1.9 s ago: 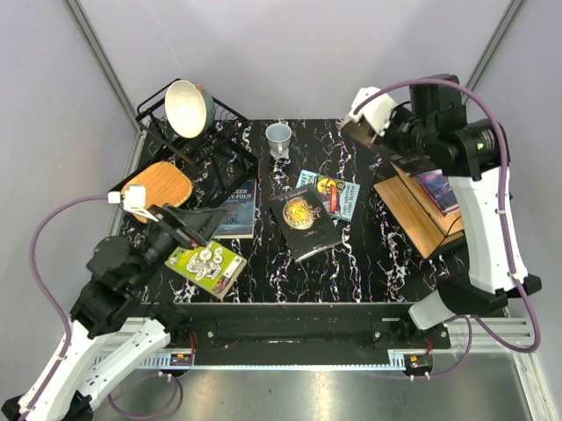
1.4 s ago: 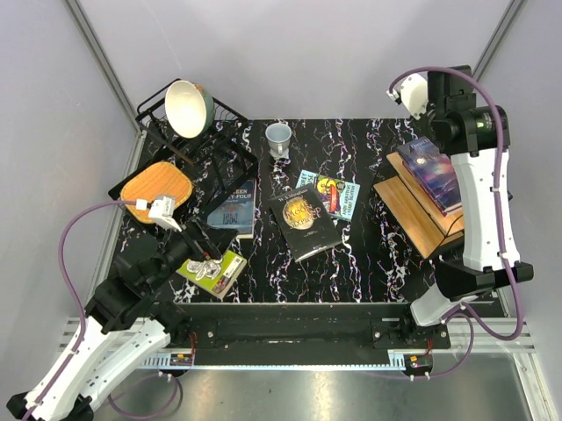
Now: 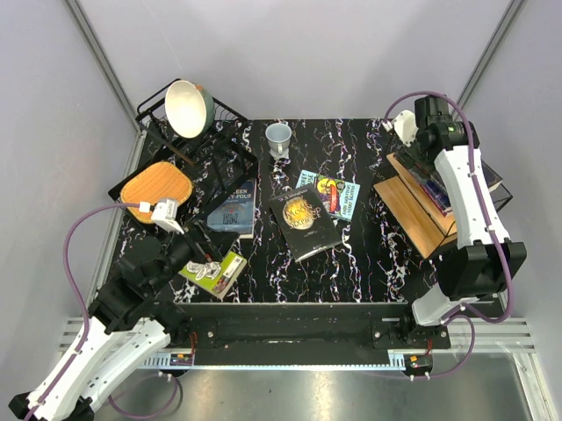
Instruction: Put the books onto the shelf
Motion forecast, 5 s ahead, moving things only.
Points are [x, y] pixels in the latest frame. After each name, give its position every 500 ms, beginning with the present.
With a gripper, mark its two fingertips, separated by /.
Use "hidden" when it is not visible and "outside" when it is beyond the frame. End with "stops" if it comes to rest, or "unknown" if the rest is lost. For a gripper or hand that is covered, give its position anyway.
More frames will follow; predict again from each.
robot's left gripper: [215, 231]/[237, 231] [215, 230]/[238, 231] [216, 231]/[238, 232] [216, 231]/[238, 232] [221, 232]/[243, 232] [241, 234]/[260, 232] [250, 243]/[270, 239] [239, 244]/[261, 247] [241, 249]/[263, 254] stops
robot's right gripper: [428, 176]/[449, 155] [421, 172]/[446, 152] [420, 173]/[444, 155] [423, 175]/[447, 157] [411, 161]/[439, 143] [385, 182]/[410, 165] [370, 191]/[388, 171] [435, 181]/[464, 162] [469, 189]/[477, 184] [472, 198]/[479, 194] [470, 202]/[477, 198]

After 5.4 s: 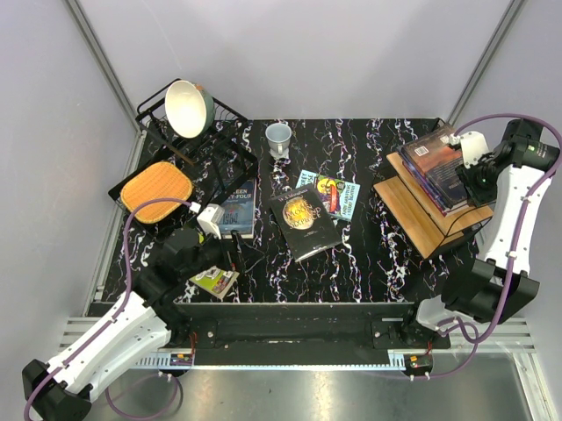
black book with gold moon: [305, 222] [305, 222] [305, 222] [305, 222] [305, 222] [306, 222] [311, 227] [308, 236] [304, 239] [301, 234] [302, 221]
robot's left gripper: [242, 247]/[263, 253] [242, 247]/[263, 253] [244, 249]/[265, 255] [265, 245]/[284, 240] [272, 233]/[293, 224] [276, 214]/[296, 204] [286, 218]/[298, 212] [284, 224]/[290, 221] [284, 221]/[291, 219] [290, 219]/[291, 219] [281, 213]/[283, 212]
robot's right gripper: [469, 203]/[477, 199] [466, 199]/[474, 195] [457, 181]/[466, 174] [341, 219]/[352, 209] [321, 215]/[340, 213] [317, 218]/[333, 219] [316, 220]/[330, 220] [315, 234]/[326, 231] [313, 240]/[323, 235] [310, 244]/[318, 237] [313, 211]/[325, 185]

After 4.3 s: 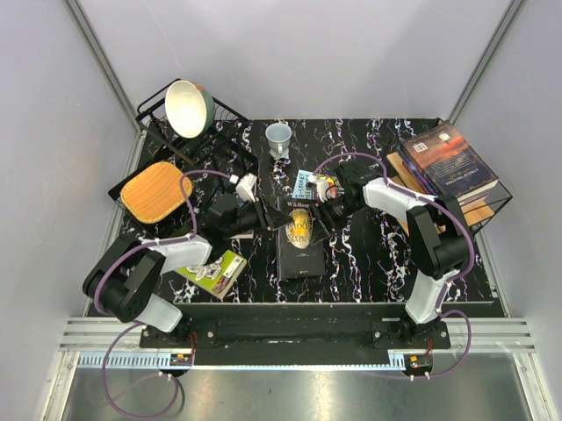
black book with gold moon: [300, 239] [302, 225] [303, 212] [304, 213] [308, 211] [312, 199] [349, 137] [425, 124] [445, 147] [445, 158] [443, 163]
robot's left gripper: [290, 219]/[293, 218] [283, 220]/[285, 220] [281, 193]/[283, 190] [283, 199]/[285, 196] [285, 196]/[287, 192] [282, 201]/[291, 182] [251, 184]/[264, 173] [235, 215]/[253, 209] [231, 224]/[248, 220] [230, 231]/[246, 226] [231, 231]/[247, 226]
robot's right gripper: [310, 243]/[319, 237] [310, 226]/[321, 205] [300, 225]/[311, 196] [309, 239]/[321, 209] [314, 232]/[320, 213] [325, 203]/[326, 199] [377, 153]/[380, 148] [445, 152]/[449, 148] [456, 166]/[460, 162] [451, 178]/[457, 170] [438, 199]/[451, 183]

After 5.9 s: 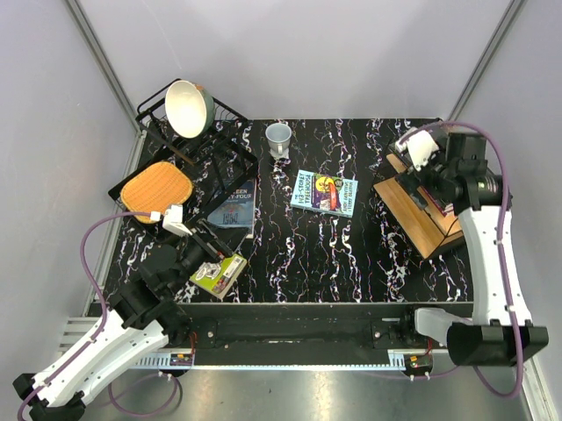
light blue Treehouse book: [324, 193] [324, 193] [324, 193] [324, 193] [324, 193] [324, 193] [324, 193] [324, 193] [324, 193] [320, 202] [304, 228]
robot's left gripper: [231, 233]/[248, 227] [231, 233]/[248, 227] [231, 234]/[247, 228] [230, 234]/[247, 229] [231, 234]/[247, 228] [231, 234]/[247, 228] [231, 234]/[247, 229] [237, 238]/[259, 235] [238, 242]/[262, 240] [239, 244]/[263, 242] [251, 248]/[273, 246]
robot's right gripper: [415, 192]/[442, 168] [407, 178]/[436, 161] [414, 174]/[442, 158] [419, 172]/[445, 157] [420, 170]/[446, 156] [420, 168]/[446, 154] [418, 161]/[450, 146] [373, 171]/[395, 149] [316, 180]/[337, 173] [313, 179]/[334, 174] [305, 242]/[317, 231]

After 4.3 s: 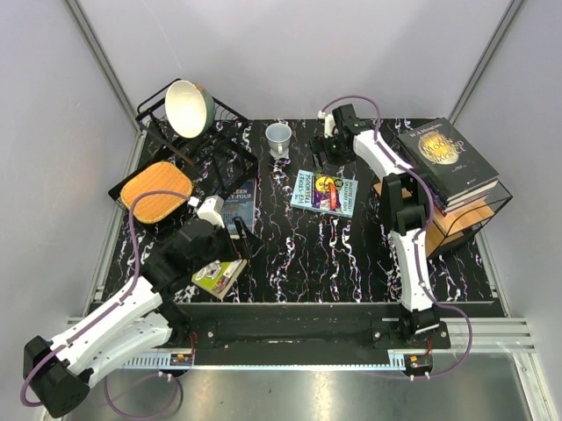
light blue Treehouse book: [324, 193] [312, 220] [288, 244] [291, 242] [297, 248] [304, 254] [309, 256] [304, 238] [305, 223] [339, 219] hidden
robot's left gripper: [238, 243]/[262, 241] [247, 247]/[270, 246] [253, 248]/[276, 245] [270, 253]/[285, 249] [278, 255]/[295, 252] [263, 241]/[280, 250] [283, 255]/[284, 256] [279, 239]/[280, 237] [284, 226]/[284, 222] [250, 226]/[251, 207] [239, 238]/[249, 225]
robot's right gripper: [315, 172]/[337, 166] [310, 218]/[326, 210] [303, 242]/[315, 234] [291, 235]/[307, 234] [301, 231]/[304, 230] [302, 246]/[301, 243] [300, 253]/[299, 249] [313, 235]/[313, 202] [313, 241]/[313, 220] [346, 217]/[347, 213] [387, 209]/[389, 206]

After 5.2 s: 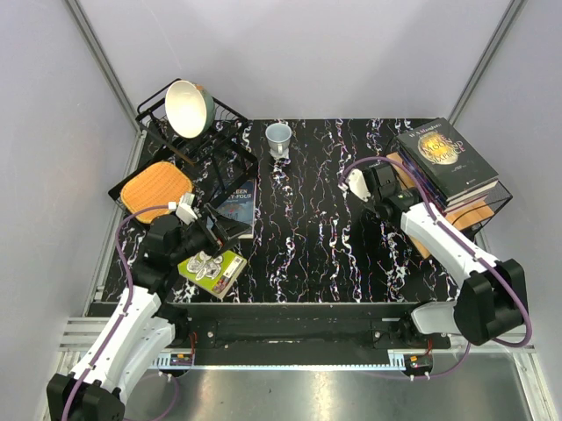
light blue Treehouse book: hidden hidden [400, 213] [400, 212] [403, 212] [406, 211] [412, 208] [417, 205] stops
robot's left gripper: [238, 238]/[249, 225] [239, 241]/[250, 228] [240, 241]/[250, 228] [241, 242]/[251, 228] [240, 242]/[250, 229] [241, 244]/[251, 230] [240, 244]/[250, 231] [240, 244]/[250, 231] [236, 246]/[249, 236] [210, 256]/[231, 242] [193, 284]/[212, 260]
robot's right gripper: [395, 207]/[397, 203] [406, 207]/[408, 204] [406, 217]/[408, 214] [401, 227]/[403, 224] [396, 224]/[408, 208] [376, 227]/[381, 221] [383, 221]/[386, 219] [390, 217]/[399, 210] [385, 220]/[398, 210] [307, 235]/[317, 222] [264, 236]/[274, 229]

